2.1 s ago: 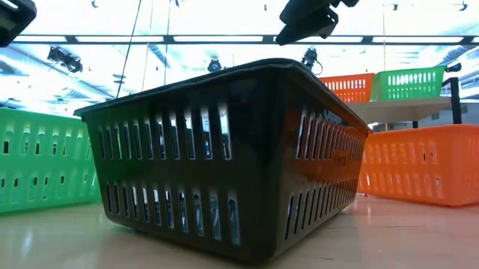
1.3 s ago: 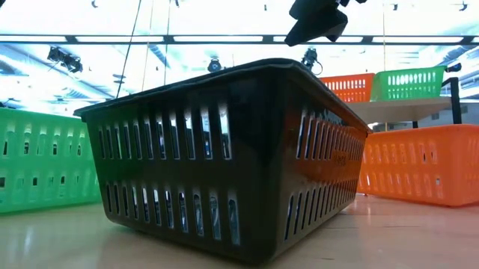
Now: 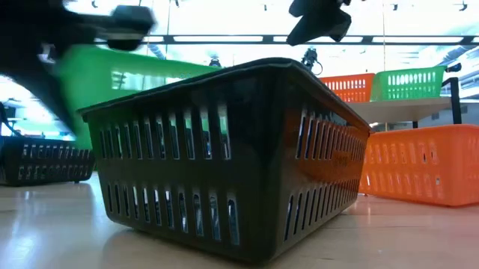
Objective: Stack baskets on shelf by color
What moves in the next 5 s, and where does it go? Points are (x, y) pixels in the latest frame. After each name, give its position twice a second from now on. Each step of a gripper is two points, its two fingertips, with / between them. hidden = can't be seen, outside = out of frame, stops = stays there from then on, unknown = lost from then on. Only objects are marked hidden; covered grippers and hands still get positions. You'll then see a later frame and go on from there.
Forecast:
green plastic basket: (146, 107) (224, 104) (269, 71) (283, 54) (300, 53) (323, 28) (350, 28) (377, 34) (398, 40) (404, 48) (400, 59)
robot's left gripper: (85, 132)/(83, 132) (184, 124)/(184, 124) (222, 89)/(222, 89) (240, 76)/(226, 82) (256, 55)/(244, 60) outside outside (283, 35)/(284, 30) (271, 58)/(270, 53) (271, 55)/(270, 49) (270, 55)/(269, 48)
robot's right gripper: (289, 19)/(288, 45) (275, 48)/(282, 66) (280, 76)/(287, 90) (300, 95)/(300, 95) (301, 97)/(301, 98) (318, 55)/(318, 56) (348, 34)/(348, 34) (375, 28)/(375, 28) (391, 34)/(391, 34) (387, 44)/(387, 44) (380, 57)/(380, 57)

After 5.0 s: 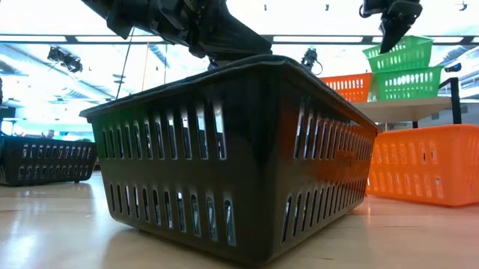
green plastic basket: (400, 59) (406, 76) stops
robot's left gripper: (270, 55)/(269, 48) (269, 57)/(268, 50) (269, 58)/(267, 51) (284, 11)/(280, 6) (324, 63)/(313, 61) (345, 105)/(329, 110) (326, 126)/(312, 133) (301, 130)/(292, 131) (320, 113)/(317, 111) (359, 65)/(360, 54) (360, 44)/(361, 34)
robot's right gripper: (380, 57)/(380, 57) (387, 68)/(387, 69) (395, 61)/(394, 62) (403, 32)/(403, 42) (383, 21)/(379, 33) outside/(385, 10) outside/(431, 15) (468, 42)/(468, 49) outside outside (477, 136)/outside

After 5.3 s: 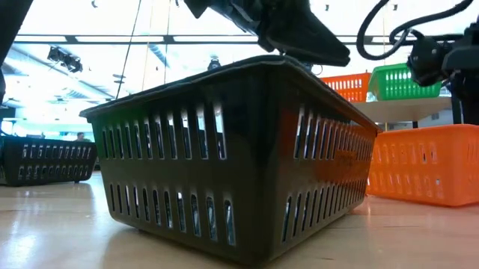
orange plastic basket: (424, 164) (423, 164) (423, 164) (439, 165) (395, 99) (352, 33) (338, 13) (341, 27) (340, 49) (340, 69) (343, 80)
robot's left gripper: (345, 61)/(344, 53) (250, 52)/(250, 46) (203, 53)/(202, 47) (200, 51)/(197, 44) (197, 50)/(194, 43) (197, 50)/(194, 43) (197, 51)/(194, 44) (197, 50)/(194, 43) (205, 35)/(204, 29) stops
robot's right gripper: (477, 158)/outside (472, 165)/outside (456, 168)/(465, 171) (448, 168)/(448, 168) (374, 92)/(374, 92) (335, 14)/(335, 14) (336, 24)/(336, 24) (338, 36)/(338, 36) (337, 57)/(337, 57) (335, 76)/(335, 76) (336, 77)/(336, 78)

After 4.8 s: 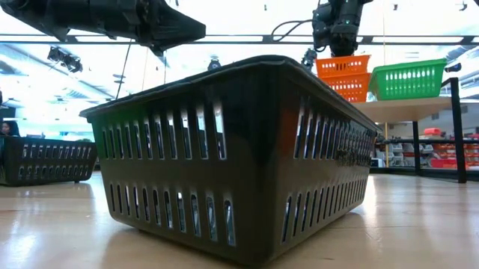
orange plastic basket: (343, 72) (344, 82) (344, 84) (344, 84) (344, 76) (339, 61) (338, 65) (340, 72) (340, 78) (341, 83) (342, 87)
robot's left gripper: (205, 34)/(205, 29) (205, 38)/(205, 32) (205, 38)/(205, 32) (205, 40)/(204, 34) (204, 40)/(204, 34) (204, 40)/(204, 35) (204, 41)/(204, 35) stops
robot's right gripper: (336, 77)/(336, 78) (336, 76)/(336, 79) (335, 73)/(336, 77) (331, 67)/(331, 71) (343, 84)/(343, 86) (340, 81)/(340, 81) (348, 90)/(348, 91) (341, 90)/(341, 92) (342, 91)/(342, 94) (343, 92)/(344, 98) (337, 75)/(337, 81)

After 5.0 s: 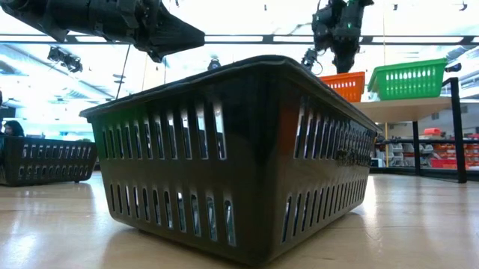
black plastic basket: (45, 160) (45, 160) (45, 160) (44, 160) (43, 160) (52, 152) (131, 86) (216, 29) (246, 44) hidden hidden
robot's left gripper: (204, 42)/(204, 37) (185, 98)/(187, 95) (147, 80)/(149, 74) (82, 91)/(89, 82) (46, 141)/(57, 143) (44, 177)/(44, 178) (133, 92)/(133, 92) (216, 27)/(216, 27) (252, 52)/(252, 52) (270, 69)/(270, 69) (269, 73)/(269, 73)
robot's right gripper: (338, 78)/(338, 84) (319, 47)/(317, 57) (305, 68)/(297, 80) (302, 103)/(292, 112) (319, 124)/(308, 135) (340, 140)/(331, 150) (348, 135)/(336, 147) (367, 133)/(349, 146) (337, 143)/(324, 146) (337, 137)/(325, 144) (352, 144)/(336, 150)

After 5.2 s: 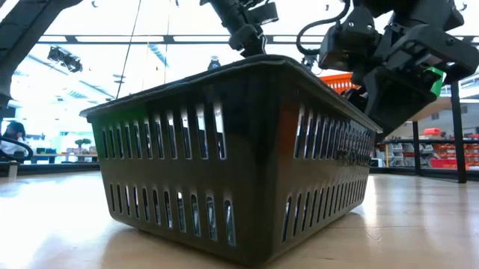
robot's left gripper: (270, 72)/(270, 72) (271, 72)/(270, 72) (270, 72)/(270, 72) (262, 77)/(261, 78) (260, 76)/(259, 77) (200, 69)/(197, 64) (169, 18)/(163, 10) outside outside outside outside
robot's right gripper: (357, 152)/(341, 156) (355, 151)/(339, 155) (355, 151)/(339, 155) (355, 151)/(339, 155) (355, 151)/(339, 155) (356, 152)/(339, 155) (361, 152)/(340, 155) (438, 184)/(401, 186) (435, 176)/(401, 183) (442, 174)/(409, 185) (405, 167)/(389, 178)

